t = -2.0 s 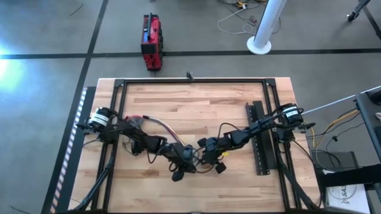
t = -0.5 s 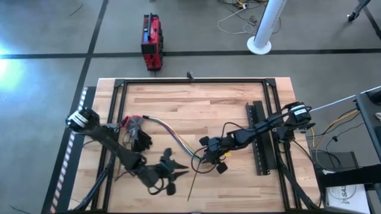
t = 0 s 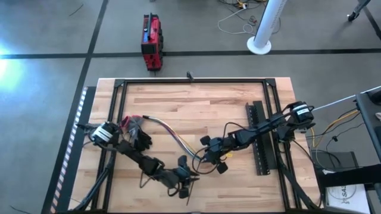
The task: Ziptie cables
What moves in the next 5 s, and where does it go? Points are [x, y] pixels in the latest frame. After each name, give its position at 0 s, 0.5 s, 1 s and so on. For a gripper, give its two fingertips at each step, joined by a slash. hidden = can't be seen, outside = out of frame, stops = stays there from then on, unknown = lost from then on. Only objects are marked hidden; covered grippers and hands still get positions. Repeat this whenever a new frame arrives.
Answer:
left gripper: [199, 174]/[199, 179] [196, 174]/[198, 177] [195, 173]/[196, 174] [194, 171]/[195, 172] [193, 170]/[194, 171] [194, 170]/[195, 171] [195, 169]/[197, 171] [194, 169]/[195, 171] [192, 164]/[194, 166] [187, 154]/[192, 158] [187, 150]/[193, 155]
right gripper: [200, 159]/[201, 162] [196, 160]/[198, 162] [194, 162]/[196, 164] [192, 164]/[194, 166] [191, 165]/[193, 167] [192, 163]/[194, 166] [195, 159]/[197, 163] [197, 154]/[199, 159] [200, 155]/[201, 158] stops

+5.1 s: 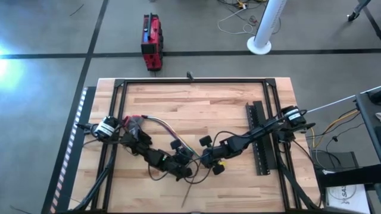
black zip tie: [192, 181] [190, 181] [194, 180] [197, 179] [199, 178] [182, 166] [190, 173] [190, 174] [189, 174] stops
right gripper: [199, 158]/[201, 160] [198, 158]/[199, 160] [200, 156]/[201, 159] [201, 154]/[202, 157] [201, 153]/[202, 158] [198, 153]/[199, 159] [202, 150]/[203, 158] [202, 152]/[202, 158] [201, 153]/[202, 158] stops

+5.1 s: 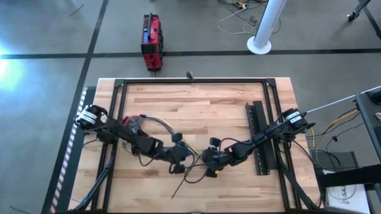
black zip tie: [186, 175] [188, 176] [189, 175] [192, 176] [195, 177] [195, 175] [191, 168] [188, 174] stops

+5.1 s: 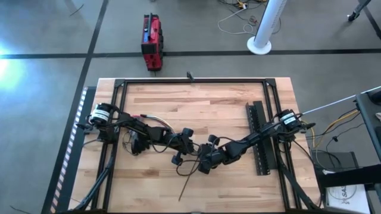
black zip tie: [190, 175] [191, 176] [191, 176] [192, 175] [193, 175] [193, 174] [186, 166] [185, 161] stops

